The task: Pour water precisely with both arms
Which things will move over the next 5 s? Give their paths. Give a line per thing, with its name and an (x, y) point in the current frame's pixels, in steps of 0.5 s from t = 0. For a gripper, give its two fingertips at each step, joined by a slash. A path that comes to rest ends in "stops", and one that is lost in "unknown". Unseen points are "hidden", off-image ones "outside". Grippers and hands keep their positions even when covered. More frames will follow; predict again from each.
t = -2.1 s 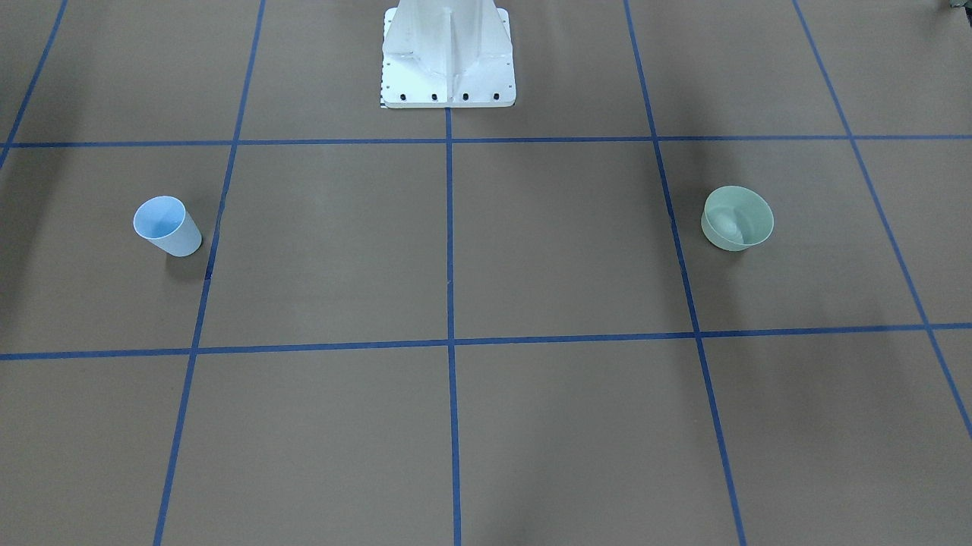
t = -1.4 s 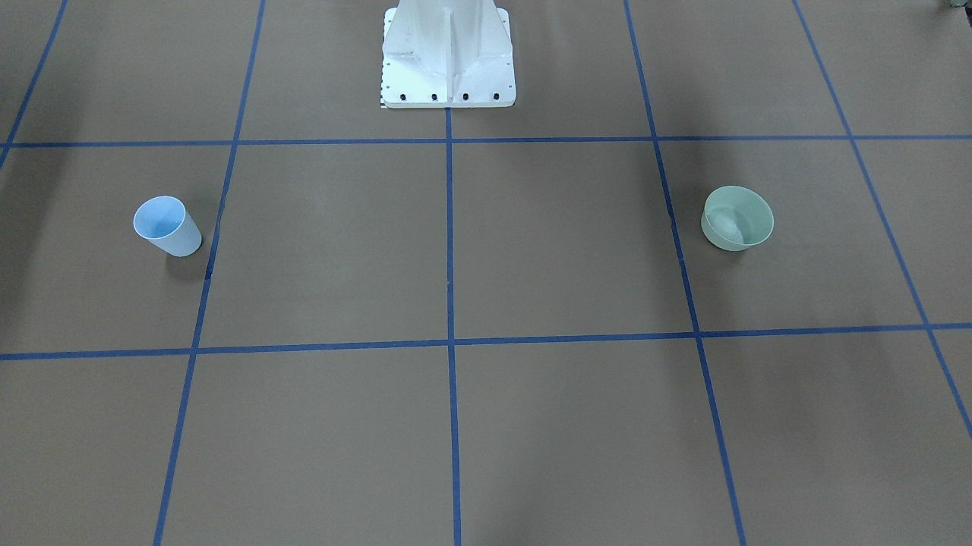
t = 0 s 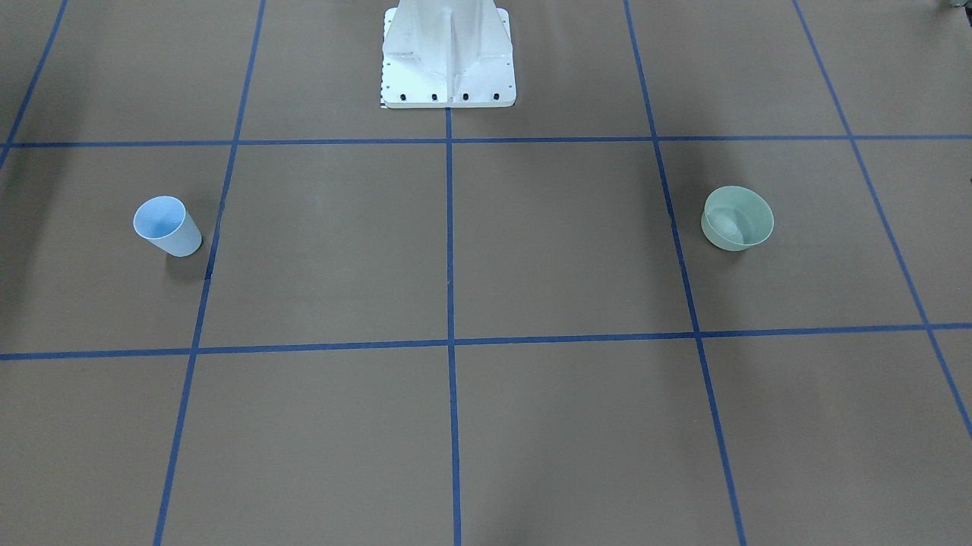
pale green bowl: (737, 218) (737, 218) (737, 218) (737, 218) (694, 224) (650, 231) (592, 239) (522, 249) (451, 259) (434, 261) (434, 261)
robot's left gripper: outside (939, 220)/(888, 204) (843, 232)/(795, 223) (790, 232)/(747, 223) (756, 229)/(754, 228) (714, 233)/(713, 232) (591, 243)/(590, 243) (483, 262)/(481, 262) (478, 267)/(459, 264) (534, 266)/(478, 256) (724, 231)/(659, 216)

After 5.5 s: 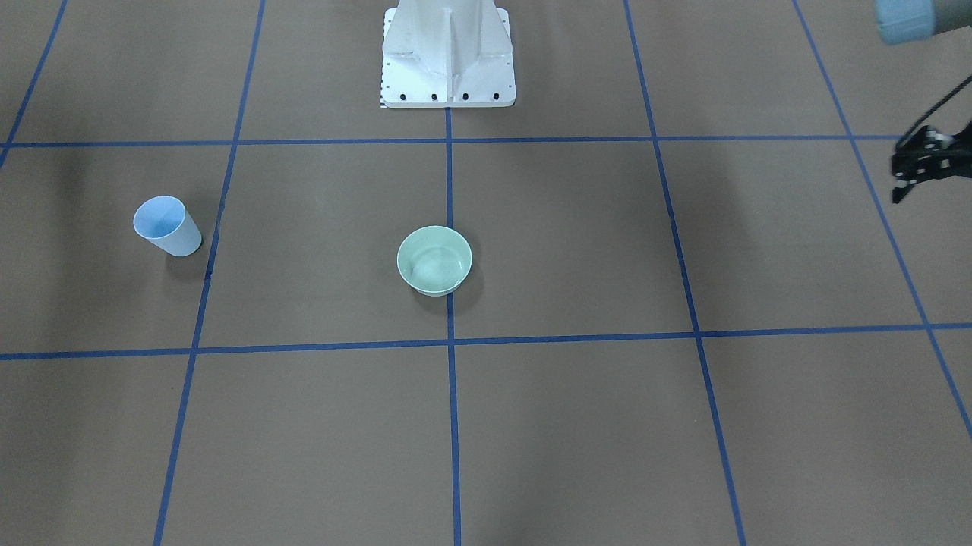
light blue cup: (167, 226) (167, 226) (167, 226) (167, 226) (167, 226) (166, 226) (165, 226) (163, 226) (167, 227) (175, 228) (192, 227)
robot's left gripper: outside/(901, 199) outside outside outside outside outside outside outside outside outside outside
robot's right gripper: outside (50, 187)/outside (130, 190)/(73, 178) (188, 189)/(136, 174) (199, 191)/(150, 173) (209, 218)/(163, 198) (203, 228)/(157, 208) (185, 240)/(139, 219) (169, 248)/(133, 231) (161, 252)/(121, 234) (209, 246)/(163, 238)

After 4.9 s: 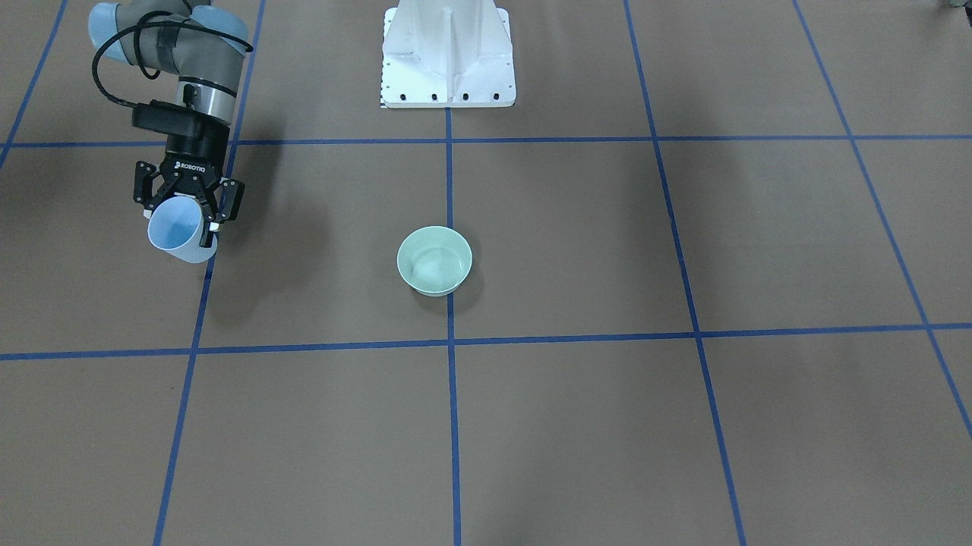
light blue cup: (182, 229) (259, 209) (327, 198) (390, 193) (410, 196) (413, 202) (411, 199) (409, 196) (407, 192) (406, 184) (387, 195)
robot's right gripper: (201, 247)/(155, 238) (281, 222)/(237, 230) (373, 201)/(339, 220) (424, 195)/(395, 217) (417, 197)/(386, 217) (422, 202)/(391, 220) (434, 204)/(403, 219) (435, 204)/(405, 218) (416, 192)/(385, 203) stops

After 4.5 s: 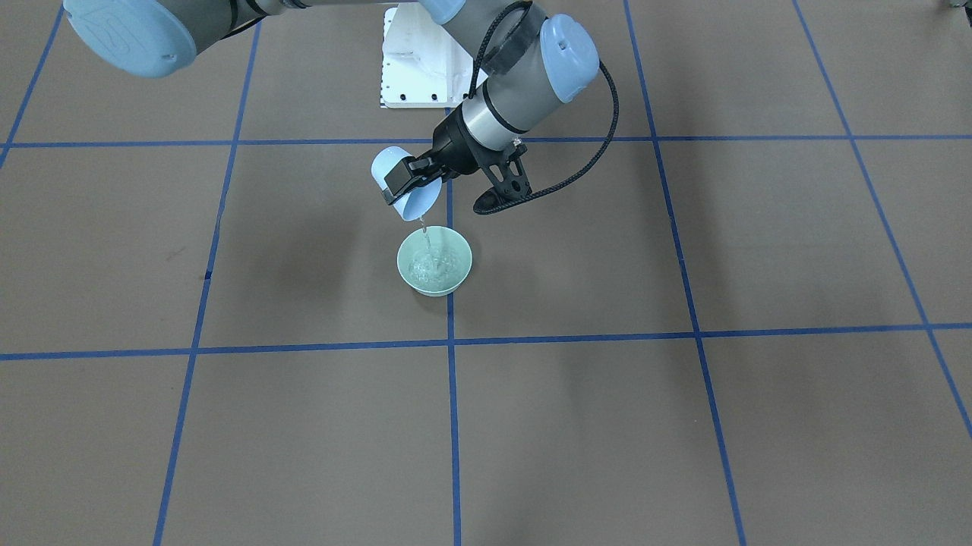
light blue cup: (406, 184) (386, 195) (367, 207) (306, 223) (234, 239) (176, 250) (138, 263) (118, 270) (123, 270) stops
robot's right gripper: (417, 189)/(387, 198) (416, 193)/(385, 202) (384, 204)/(347, 214) (314, 226)/(269, 236) (258, 247)/(208, 256) (198, 252)/(149, 262) (144, 274)/(96, 281) (144, 283)/(96, 288) (151, 277)/(88, 282) (155, 269)/(91, 278) (127, 286)/(62, 299)

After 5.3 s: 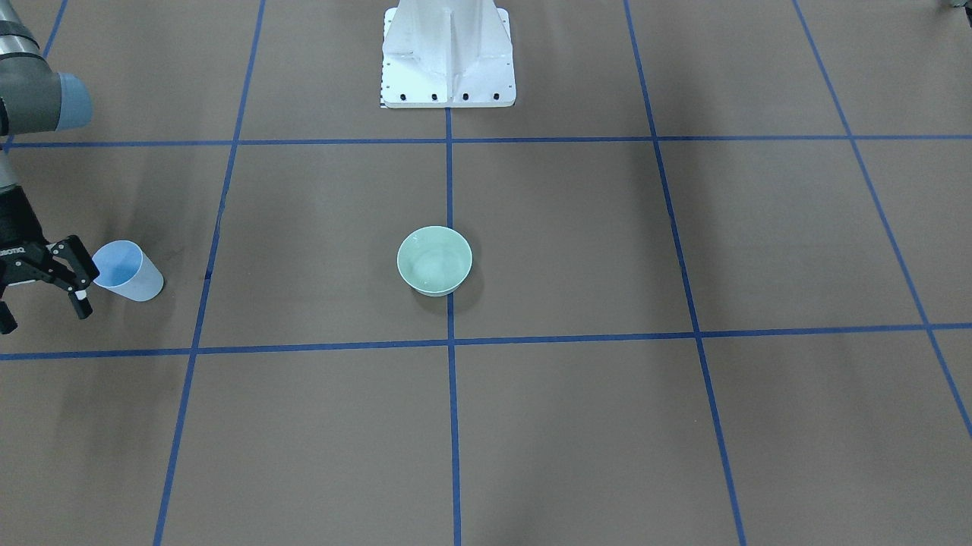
pale green bowl: (434, 261) (434, 261) (434, 261) (434, 261) (434, 261) (434, 261) (433, 260) (431, 258) (469, 255) (536, 249) (640, 244)
robot's left gripper: outside outside outside/(936, 155) (822, 220)/(766, 208) (629, 253)/(574, 250) (530, 261)/(477, 262) (502, 254)/(454, 255) (470, 258)/(461, 258) (468, 259)/(467, 259) (547, 254)/(546, 254) (677, 256)/(676, 255)
robot's right gripper: (86, 315)/(16, 328) outside outside outside outside outside outside outside stops

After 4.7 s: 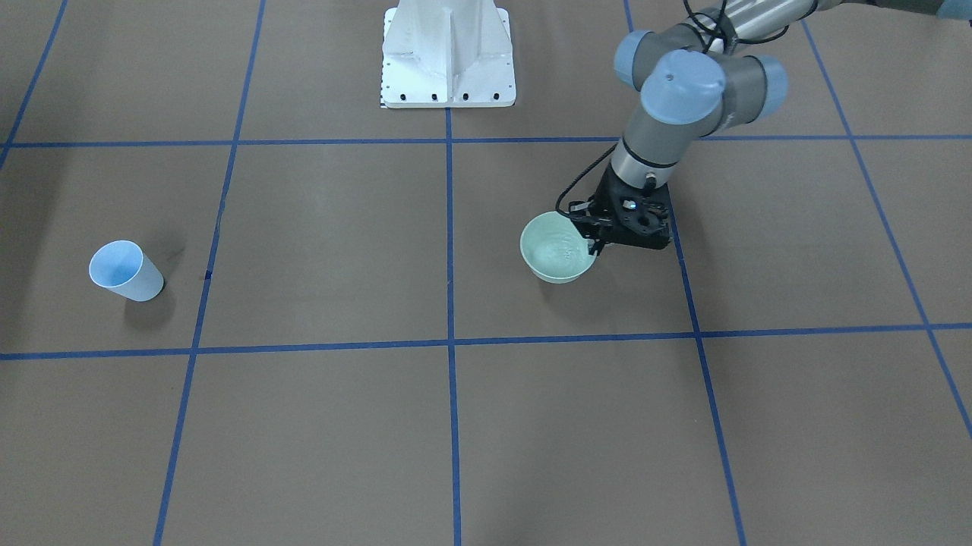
pale green bowl: (557, 247) (680, 242) (758, 244) (809, 250) stops
robot's left gripper: (590, 253)/(589, 253) (718, 254)/(716, 253) (816, 253)/(815, 253) (843, 264)/(842, 263) (872, 270)/(845, 259) outside/(942, 247) outside outside outside outside outside

